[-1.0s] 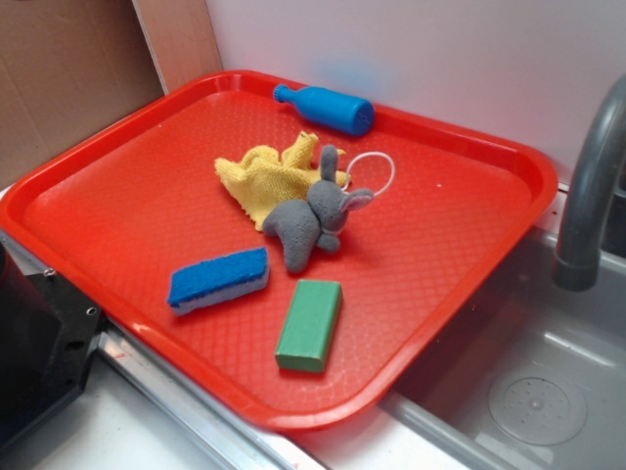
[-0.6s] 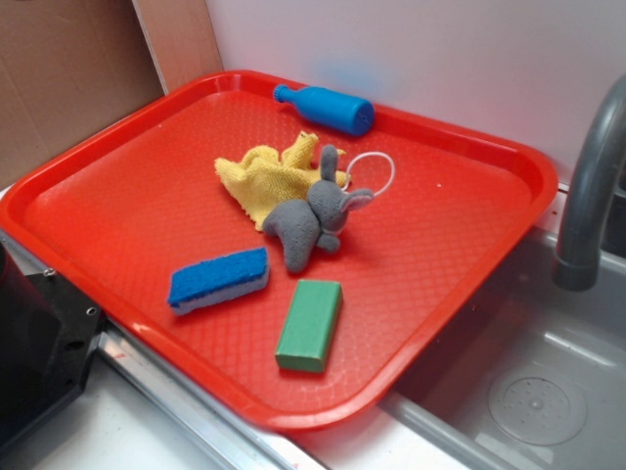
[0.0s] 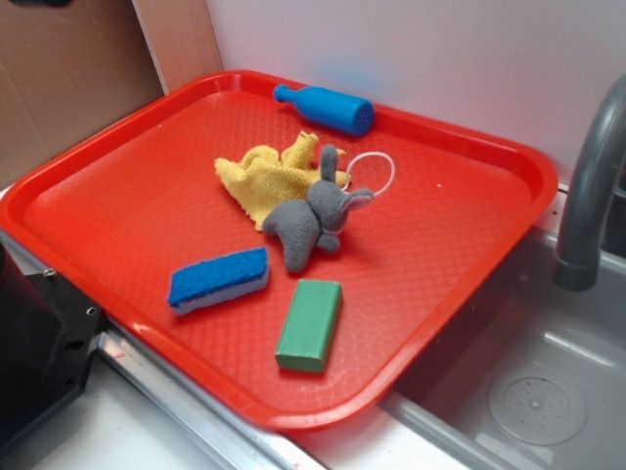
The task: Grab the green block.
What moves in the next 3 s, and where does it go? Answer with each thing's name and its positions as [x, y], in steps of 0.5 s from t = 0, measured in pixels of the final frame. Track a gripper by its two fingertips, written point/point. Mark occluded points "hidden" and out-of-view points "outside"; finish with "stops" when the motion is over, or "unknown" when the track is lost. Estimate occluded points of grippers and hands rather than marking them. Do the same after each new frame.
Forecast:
green block: [309, 325] [309, 325] [309, 325] [307, 327] [296, 314] [254, 244] [197, 115]
robot's right gripper: outside/[65, 0] [90, 111]/[190, 104] [199, 219]/[299, 214] [265, 319]/[357, 326] [289, 340]/[368, 350] [254, 241]/[313, 248] [148, 55]/[194, 55]

